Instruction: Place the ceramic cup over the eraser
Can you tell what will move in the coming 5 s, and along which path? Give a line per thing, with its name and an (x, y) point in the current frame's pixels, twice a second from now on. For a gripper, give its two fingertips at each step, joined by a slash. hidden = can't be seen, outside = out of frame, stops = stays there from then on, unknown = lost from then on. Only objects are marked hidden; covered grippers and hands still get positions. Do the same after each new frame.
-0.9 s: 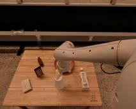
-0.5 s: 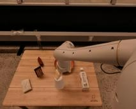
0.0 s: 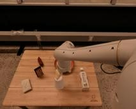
robot's right gripper: (57, 79)/(69, 71) (57, 79)/(69, 71) (57, 79)/(69, 71) (57, 79)/(68, 71) (58, 79)/(68, 72) (58, 79)/(68, 72) (58, 79)/(68, 72) (55, 83)/(65, 73) (55, 83)/(65, 72) (56, 83)/(65, 73) (55, 84)/(64, 75)

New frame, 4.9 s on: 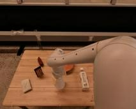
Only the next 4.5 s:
white ceramic cup: (59, 82) (59, 82) (58, 80) (53, 75) (44, 71) (38, 69) (36, 69) (38, 71) (40, 73) (42, 75)
robot's right gripper: (55, 84)/(65, 75) (58, 82)/(60, 79) (58, 80)/(58, 79) (53, 73)/(54, 72) (44, 68)/(45, 67) (38, 67)/(38, 66) (34, 67)/(35, 65) (33, 74)/(39, 64) (33, 76)/(40, 63) (33, 76)/(40, 63)

